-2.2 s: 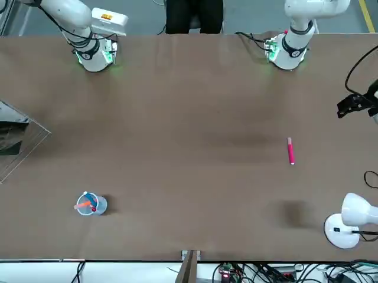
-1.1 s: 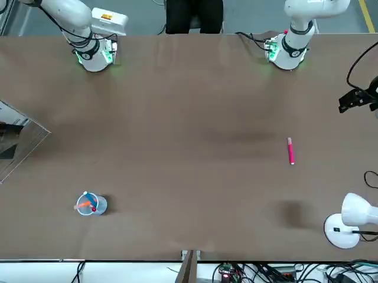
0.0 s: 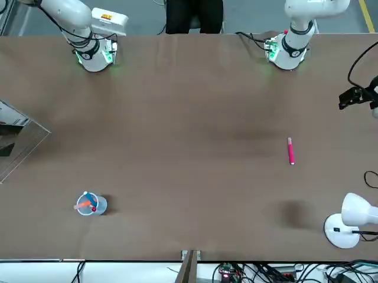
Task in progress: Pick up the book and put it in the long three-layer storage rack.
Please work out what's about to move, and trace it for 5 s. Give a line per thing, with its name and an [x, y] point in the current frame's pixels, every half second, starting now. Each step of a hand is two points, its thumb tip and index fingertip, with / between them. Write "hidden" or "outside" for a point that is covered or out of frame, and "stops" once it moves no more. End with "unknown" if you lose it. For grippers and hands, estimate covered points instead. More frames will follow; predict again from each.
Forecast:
dark-covered book: [5, 140] [5, 143] [5, 145] [5, 148] [5, 151] [5, 153] stops

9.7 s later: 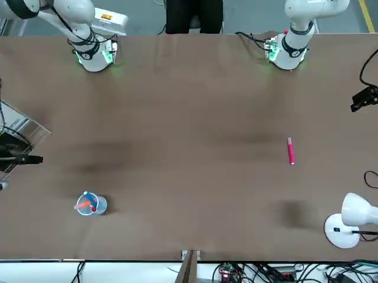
hand on the right: outside outside outside outside outside outside outside outside [204, 23]/[196, 22] [206, 29]/[200, 28] [218, 22]/[213, 20]

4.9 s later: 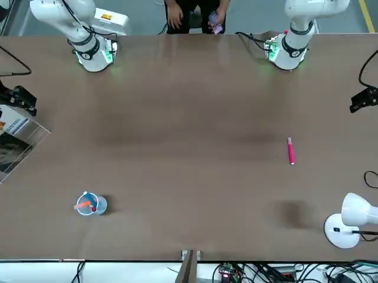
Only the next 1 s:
hand on the left: [182, 19]/[181, 25] [179, 11]/[177, 16] [178, 7]/[176, 13]
hand on the right: [213, 25]/[209, 23] [236, 9]/[231, 10] [246, 2]/[241, 3]

